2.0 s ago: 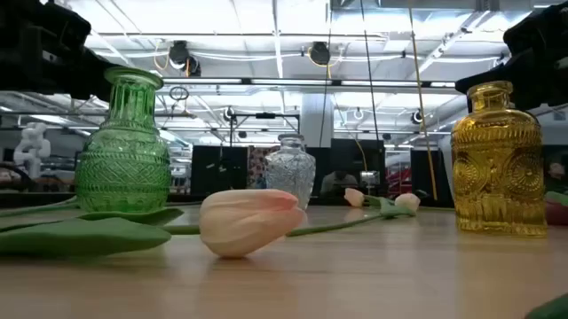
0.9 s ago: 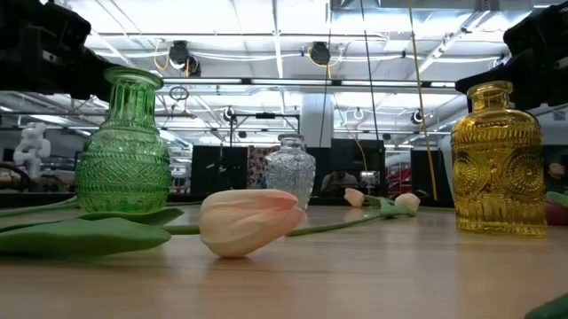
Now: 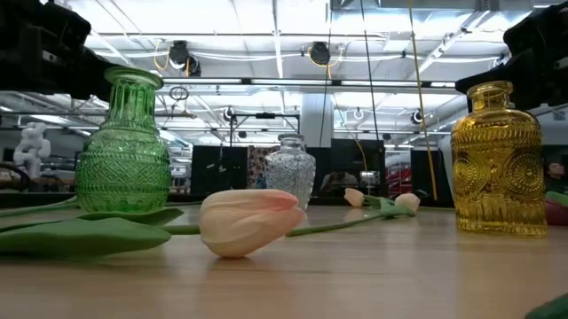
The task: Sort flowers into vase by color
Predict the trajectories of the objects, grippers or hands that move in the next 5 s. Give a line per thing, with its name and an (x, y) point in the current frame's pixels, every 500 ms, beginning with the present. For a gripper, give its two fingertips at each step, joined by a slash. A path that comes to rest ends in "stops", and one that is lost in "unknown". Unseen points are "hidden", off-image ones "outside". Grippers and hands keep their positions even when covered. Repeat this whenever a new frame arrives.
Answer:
robot's left gripper: (148, 82)/(148, 81) (148, 82)/(148, 82) (148, 82)/(148, 81) (148, 82)/(148, 81) (148, 82)/(148, 82) (148, 82)/(148, 82) (148, 82)/(148, 81) (148, 82)/(148, 82) (148, 82)/(148, 81) (149, 69)/(148, 69) outside
robot's right gripper: (456, 87)/(456, 87) (455, 87)/(455, 87) (456, 87)/(456, 87) (456, 87)/(456, 87) (455, 87)/(455, 87) (456, 87)/(456, 87) (453, 43)/(453, 43) outside outside (383, 10)/(383, 10) (382, 60)/(382, 60)

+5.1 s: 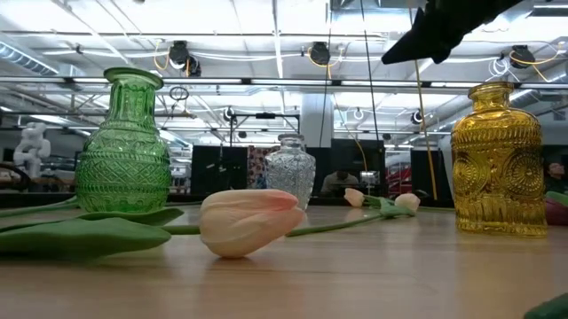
robot's left gripper: outside (218, 6)/(218, 5) (203, 18)/(202, 17) (182, 1)/(181, 0) (168, 42)/(167, 41) (176, 47)/(176, 46) (183, 31)/(183, 30) stops
robot's right gripper: (382, 61)/(382, 61) (390, 75)/(390, 75) (398, 91)/(398, 91) (397, 95)/(397, 95) (395, 94)/(395, 94) (401, 116)/(401, 116) (413, 146)/(416, 147) (411, 174)/(418, 173) (412, 191)/(420, 187) (417, 199)/(424, 195) (421, 210)/(427, 206)

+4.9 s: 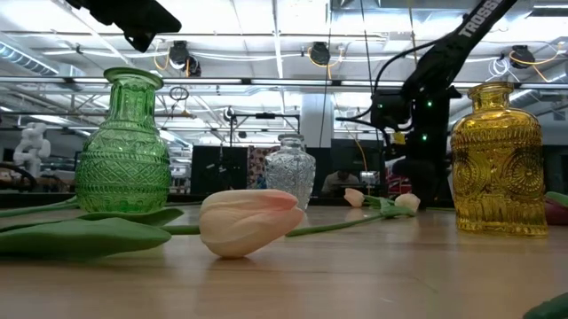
pale pink tulip: (392, 202) (392, 202) (390, 203) (382, 137) (375, 71) (364, 16) (338, 7) (318, 9) (302, 11) stops
robot's left gripper: (183, 29)/(182, 28) (182, 28)/(182, 27) (182, 28)/(182, 27) (182, 28)/(182, 27) (186, 25)/(185, 24) (199, 23)/(198, 22) outside outside outside (304, 3)/outside outside
robot's right gripper: (420, 208)/(427, 204) (423, 211)/(425, 210) (428, 208)/(428, 208) (402, 149)/(402, 149) (374, 42)/(374, 42) outside outside outside outside stops

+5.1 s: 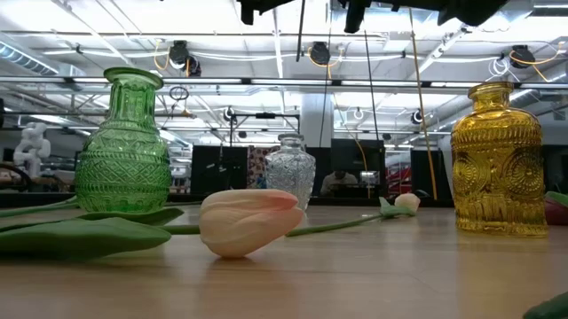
pale pink tulip: (302, 11) (303, 12) (304, 14) (294, 8) (284, 3) (285, 6) (287, 16) (296, 28) (272, 33) (279, 46) (280, 55)
robot's left gripper: outside outside outside outside outside outside (291, 29)/(292, 28) (299, 53)/(299, 52) (281, 62)/(281, 61) (283, 75)/(284, 75) (286, 85)/(286, 85)
robot's right gripper: outside outside outside outside outside outside outside outside/(345, 11) outside/(347, 4) outside/(345, 2) outside

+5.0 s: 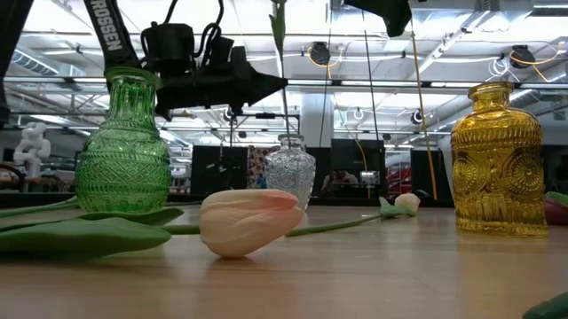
pale pink tulip: (280, 55) (287, 76) (284, 86) (279, 93) (270, 102) (265, 100) stops
robot's left gripper: (286, 85)/(286, 85) (290, 106)/(290, 106) (279, 113)/(279, 112) (281, 120)/(281, 120) (278, 122)/(281, 119) (276, 114)/(279, 110) (261, 107)/(263, 104) (215, 105)/(214, 100) (193, 98)/(188, 91) (187, 97)/(181, 89) (187, 97)/(180, 91)
robot's right gripper: outside outside outside/(345, 4) outside/(345, 3) outside/(345, 2) outside/(345, 4) outside/(346, 6) (329, 44)/(339, 69) (358, 77)/(373, 94) (351, 110)/(379, 128) (360, 165)/(393, 174)

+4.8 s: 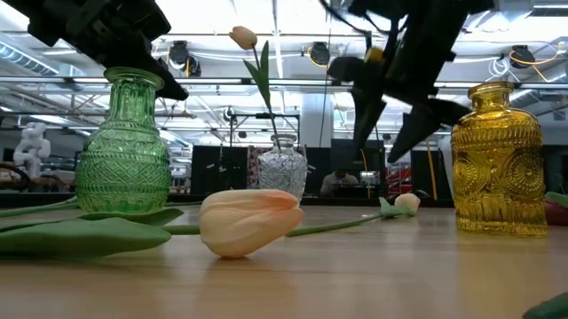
pale pink tulip: (375, 214) (375, 214) (375, 214) (376, 214) (386, 214) (407, 217) (418, 214) (366, 152) (348, 84) (359, 19) hidden
robot's left gripper: (187, 98)/(180, 91) (187, 97)/(180, 91) (189, 96)/(182, 90) (189, 97)/(182, 91) (189, 97)/(182, 91) (189, 98)/(182, 92) (188, 98)/(181, 93) (188, 98)/(181, 92) (188, 98)/(181, 92) (187, 100)/(181, 93) (179, 109)/(174, 100)
robot's right gripper: (356, 151)/(387, 162) (365, 168)/(401, 177) (376, 183)/(412, 189) (371, 211)/(407, 215) (391, 213)/(410, 213) (395, 212)/(403, 212) (387, 205)/(390, 205) (333, 141)/(334, 141) (322, 74)/(324, 74) outside outside

